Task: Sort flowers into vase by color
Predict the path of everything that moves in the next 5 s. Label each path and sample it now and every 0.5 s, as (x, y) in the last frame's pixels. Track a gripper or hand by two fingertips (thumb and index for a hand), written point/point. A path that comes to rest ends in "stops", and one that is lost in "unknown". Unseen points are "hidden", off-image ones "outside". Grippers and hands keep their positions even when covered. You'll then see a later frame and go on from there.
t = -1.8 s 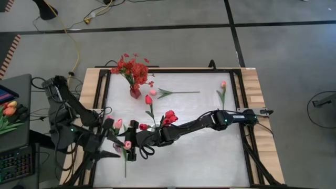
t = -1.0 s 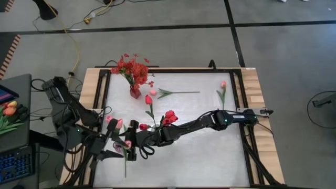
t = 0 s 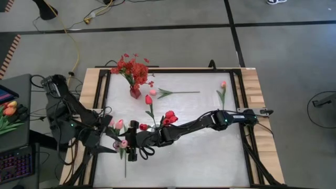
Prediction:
robot's left gripper: (122, 142)/(118, 151) (119, 144)/(114, 154) (126, 151)/(122, 160) (124, 145)/(120, 154) (122, 146)/(117, 155) (119, 149)/(114, 157) (112, 142)/(106, 151) (112, 130)/(108, 139) (114, 106)/(112, 115) (116, 102)/(114, 111) (115, 91)/(116, 100)
robot's right gripper: (117, 145)/(119, 136) (118, 145)/(119, 135) (118, 145)/(119, 135) (119, 146)/(120, 136) (123, 147)/(123, 137) (128, 155)/(127, 145) (139, 166)/(139, 156) (161, 171)/(161, 163) (182, 151)/(182, 145) (203, 121)/(207, 118) (219, 106)/(224, 104)

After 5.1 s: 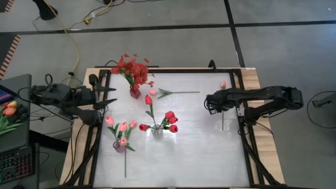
pink tulip: (223, 101) (223, 101) (222, 101) (223, 101) (223, 101) (223, 101) (216, 101) (204, 91) (187, 77) (172, 74) (159, 76)
pink tulip: (120, 134) (120, 134) (120, 134) (120, 134) (120, 134) (120, 134) (120, 134) (120, 134) (120, 134) (121, 136) (123, 141)
robot's left gripper: (117, 90)/(118, 99) (117, 85)/(118, 93) (118, 86)/(119, 94) (118, 88)/(120, 95) (116, 90)/(118, 97) (117, 90)/(118, 98) (117, 91)/(118, 99) (117, 95)/(117, 103) (117, 98)/(117, 105) (130, 92)/(131, 99) (145, 83)/(145, 91)
robot's right gripper: (220, 107)/(225, 106) (221, 109)/(225, 108) (222, 111)/(225, 110) (221, 110)/(224, 110) (222, 111)/(225, 110) (220, 110)/(227, 109) (222, 112)/(222, 112) (208, 101)/(208, 101) (192, 92)/(192, 92) (175, 83)/(175, 83) (163, 86)/(163, 86)

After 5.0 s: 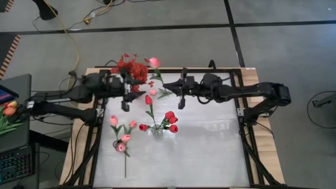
pink tulip: (159, 76) (153, 78) (147, 79) (141, 81) (109, 76) (90, 86) (86, 101) (93, 110) (99, 113) (102, 114) (98, 119)
robot's left gripper: (145, 83)/(145, 91) (152, 81)/(152, 89) (152, 83)/(152, 88) (151, 86)/(151, 86) (122, 79)/(122, 79) (107, 98)/(107, 98) (91, 110)/(91, 110) (102, 121)/(102, 121) (107, 124)/(107, 124) (106, 124)/(106, 124) (105, 131)/(105, 131)
robot's right gripper: (163, 86)/(163, 86) (151, 88)/(151, 88) (151, 89)/(151, 88) (151, 94)/(151, 90) (163, 94)/(164, 83) (165, 101)/(166, 90) (166, 111)/(167, 101) (166, 112)/(167, 102) (167, 110)/(167, 99) (167, 110)/(167, 99) (166, 107)/(168, 97)

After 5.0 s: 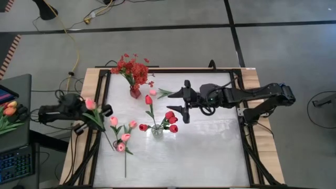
pink tulip: (98, 119) (100, 120) (105, 122) (106, 124) (105, 125) (103, 126) (101, 127) (100, 128) (99, 126) (97, 125) (103, 122)
pink tulip: (121, 148) (121, 148) (121, 148) (121, 148) (120, 149) (117, 151) stops
pink tulip: (116, 131) (116, 131) (116, 131) (115, 131) (114, 132) (112, 133) (111, 135) stops
pink tulip: (123, 140) (123, 140) (123, 140) (123, 140) (122, 141) (120, 144) (118, 146) stops
hand on the left: outside outside outside outside outside outside outside outside (216, 15)/(212, 16) (217, 20)/(213, 22) (214, 32)/(209, 34)
hand on the right: outside outside outside outside outside outside (291, 2)/(291, 6) (280, 10)/(282, 14) (269, 18)/(271, 23) (276, 41)/(277, 45) (280, 48)/(281, 52)
robot's left gripper: (105, 131)/(105, 131) (108, 129)/(108, 129) (110, 130)/(110, 130) (111, 132)/(111, 132) (108, 135)/(108, 135) (107, 135)/(107, 135) (105, 137)/(105, 137) (105, 137)/(104, 137) (106, 136)/(102, 139) (105, 134)/(100, 137) (109, 129)/(105, 133)

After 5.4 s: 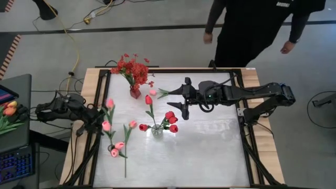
pink tulip: (170, 93) (170, 93) (170, 93) (170, 93) (170, 93) (170, 93) (170, 94) (173, 92) (177, 89) (180, 76) (163, 65)
hand on the left: (211, 43)/(206, 44) (210, 60)/(205, 62) (215, 62)/(209, 64) (244, 57)/(239, 57) outside (321, 160)/(317, 165) (303, 165)/(297, 167) outside outside outside outside
hand on the right: (281, 50)/(284, 54) (268, 58)/(269, 63) (279, 59)/(280, 62) (308, 70)/(310, 74) outside outside outside outside outside outside outside
robot's left gripper: (108, 131)/(104, 135) (102, 131)/(98, 135) (104, 122)/(102, 125) (107, 109)/(106, 113) (108, 109)/(107, 113) (108, 109)/(108, 113) (109, 108)/(109, 112) (108, 110)/(108, 114) (111, 108)/(110, 112) (110, 107)/(108, 111) (105, 89)/(105, 94)
robot's right gripper: (167, 103)/(168, 93) (167, 103)/(168, 93) (171, 102)/(173, 93) (173, 93)/(177, 85) (176, 95)/(179, 88) (178, 96)/(180, 91) (182, 97)/(183, 94) (183, 97)/(183, 97) (187, 94)/(187, 94) (190, 86)/(190, 86) (179, 71)/(179, 71)

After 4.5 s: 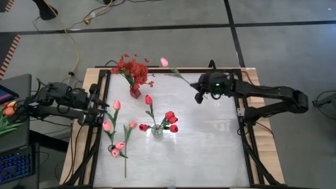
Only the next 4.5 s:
pink tulip: (180, 76) (163, 65) (143, 64) (128, 73) (126, 75) (125, 75) (125, 74) (115, 72) (79, 75) (62, 92)
robot's left gripper: (110, 107)/(108, 111) (105, 89)/(105, 94) (119, 86)/(119, 92) (134, 80)/(134, 85) (138, 78)/(137, 83) (139, 77)/(139, 82) (139, 81)/(139, 81) (132, 80)/(132, 80) (102, 85)/(102, 85) (77, 107)/(77, 107)
robot's right gripper: (190, 86)/(190, 86) (179, 71)/(179, 71) (150, 76)/(150, 76) (140, 82)/(140, 82) (140, 82)/(140, 82) (140, 83)/(140, 83) (140, 83)/(140, 82) (141, 88)/(141, 81) (154, 90)/(154, 79) (155, 91)/(155, 81)

